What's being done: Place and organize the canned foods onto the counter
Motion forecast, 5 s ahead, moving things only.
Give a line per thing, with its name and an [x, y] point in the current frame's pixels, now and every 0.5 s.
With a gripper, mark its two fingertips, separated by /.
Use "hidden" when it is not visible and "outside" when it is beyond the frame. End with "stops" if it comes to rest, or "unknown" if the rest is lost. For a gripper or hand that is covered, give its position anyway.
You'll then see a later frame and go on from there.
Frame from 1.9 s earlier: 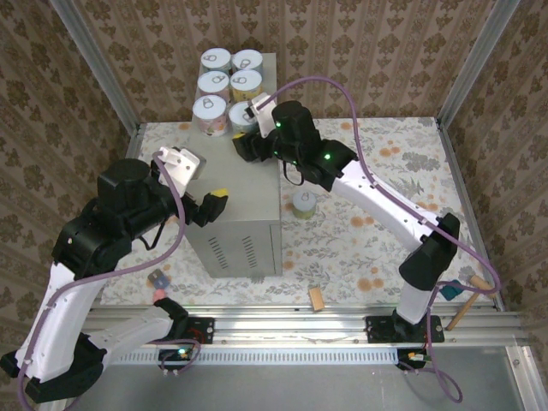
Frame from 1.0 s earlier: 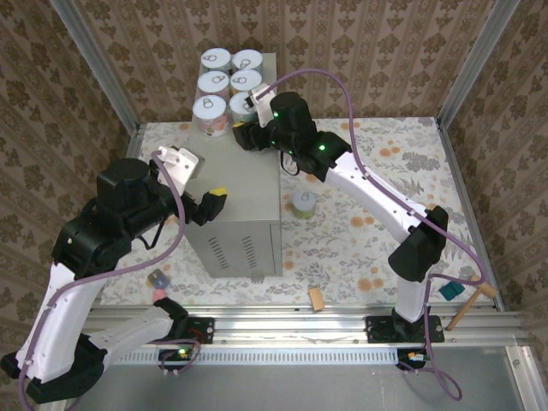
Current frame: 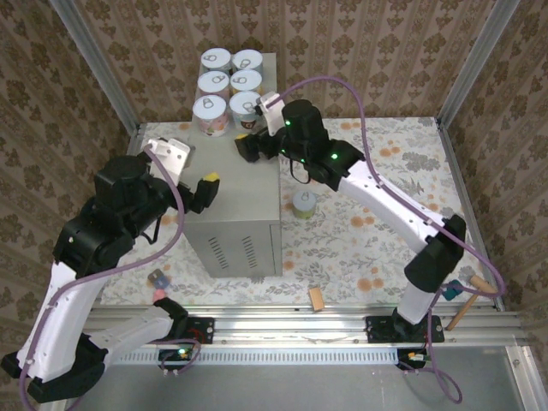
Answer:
robot's left gripper: [173, 155]/[212, 175] [140, 148]/[182, 153] [144, 135]/[180, 134] [153, 129]/[187, 127] [159, 128]/[191, 126] [162, 126]/[194, 124] [163, 125]/[195, 124] [164, 125]/[195, 123] [155, 130]/[188, 127] [148, 147]/[184, 149] [200, 176]/[229, 197]
robot's right gripper: [241, 137]/[271, 118] [281, 136]/[313, 124] [285, 130]/[317, 119] [273, 124]/[304, 114] [272, 126]/[302, 116] [272, 127]/[302, 118] [272, 127]/[302, 118] [272, 127]/[302, 118] [282, 132]/[313, 122] [309, 156]/[342, 147] [315, 197]/[346, 192]

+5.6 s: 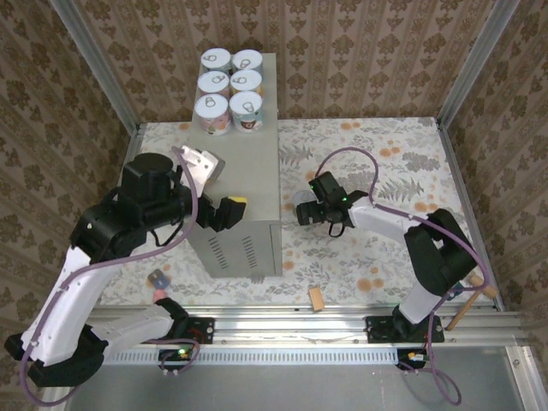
green-label can: [304, 205] [302, 202] [305, 196] [313, 174] [317, 148] [284, 149] [250, 153] [244, 155] stops
robot's left gripper: [215, 177]/[244, 201] [217, 173]/[247, 197] [218, 173]/[248, 197] [207, 169]/[239, 193] [182, 162]/[219, 186] [158, 160]/[199, 176] [132, 143]/[174, 147] [134, 120]/[174, 121] [144, 99]/[180, 100] [154, 94]/[188, 95] [159, 92]/[192, 93]
robot's right gripper: [304, 213]/[333, 208] [294, 206]/[320, 201] [297, 203]/[318, 198] [306, 183]/[328, 176] [310, 154]/[335, 142] [279, 157]/[300, 140] [241, 164]/[263, 144] [237, 165]/[260, 143] [236, 168]/[266, 141] [287, 161]/[321, 135] [294, 160]/[330, 137]

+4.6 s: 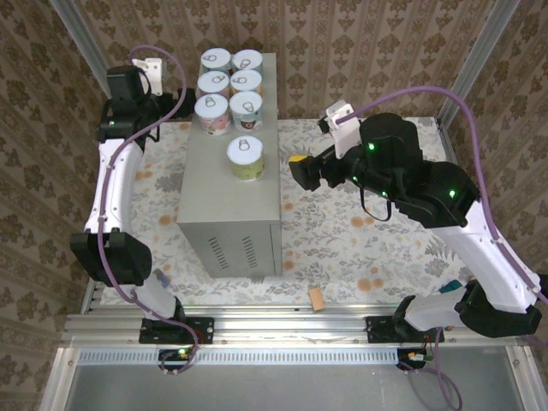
green-label can: [246, 158] [246, 158] [246, 158] [246, 158] [246, 158] [240, 155] [226, 147] [220, 144] [216, 144] [212, 142] [211, 141]
robot's left gripper: [156, 93]/[189, 94] [159, 90]/[192, 91] [162, 88]/[194, 89] [157, 89]/[191, 90] [134, 112]/[172, 113] [143, 158]/[181, 162] [150, 164]/[186, 169] [151, 162]/[187, 165] [153, 153]/[187, 154] [158, 148]/[192, 149] [158, 146]/[192, 146]
robot's right gripper: [294, 158]/[329, 134] [294, 161]/[330, 137] [293, 164]/[328, 140] [294, 163]/[329, 140] [281, 171]/[309, 149] [257, 173]/[277, 155] [241, 165]/[258, 150] [229, 165]/[245, 150] [222, 166]/[237, 150] [217, 164]/[232, 149] [217, 164]/[232, 148]

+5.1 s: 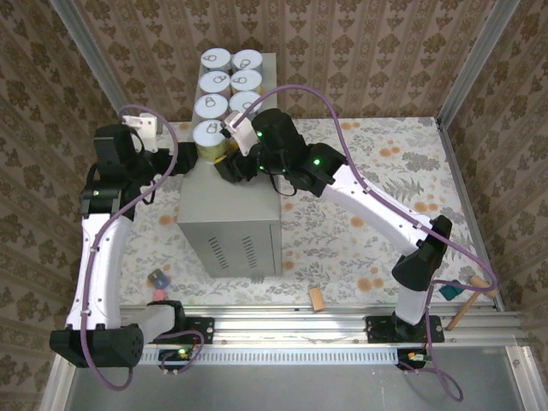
robot's right gripper: [217, 163]/[232, 148] [215, 162]/[231, 147] [213, 164]/[231, 145] [241, 169]/[270, 144] [263, 156]/[298, 135] [266, 155]/[301, 136] [268, 158]/[303, 140] [266, 156]/[293, 142] [256, 155]/[279, 142] stops

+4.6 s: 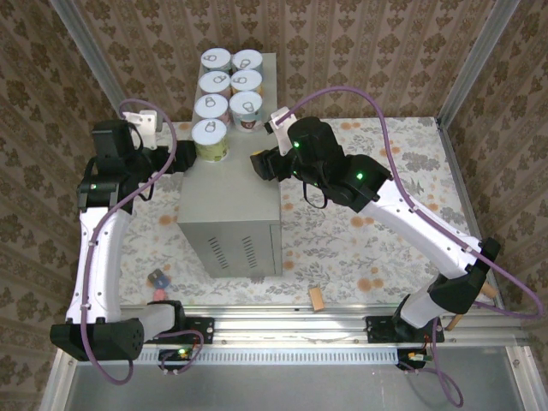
robot's left gripper: [157, 145]/[191, 146] [158, 145]/[192, 146] [153, 145]/[188, 146] [133, 150]/[170, 149] [140, 177]/[173, 173] [156, 200]/[187, 197] [160, 198]/[190, 196] [157, 196]/[187, 193] [158, 197]/[188, 194] [158, 196]/[188, 193] [162, 196]/[192, 194]
robot's right gripper: [256, 155]/[279, 142] [257, 154]/[280, 141] [257, 153]/[289, 136] [312, 143]/[350, 133] [349, 166]/[384, 165] [352, 181]/[383, 180] [373, 176]/[404, 178] [374, 187]/[405, 190] [367, 188]/[397, 189] stops

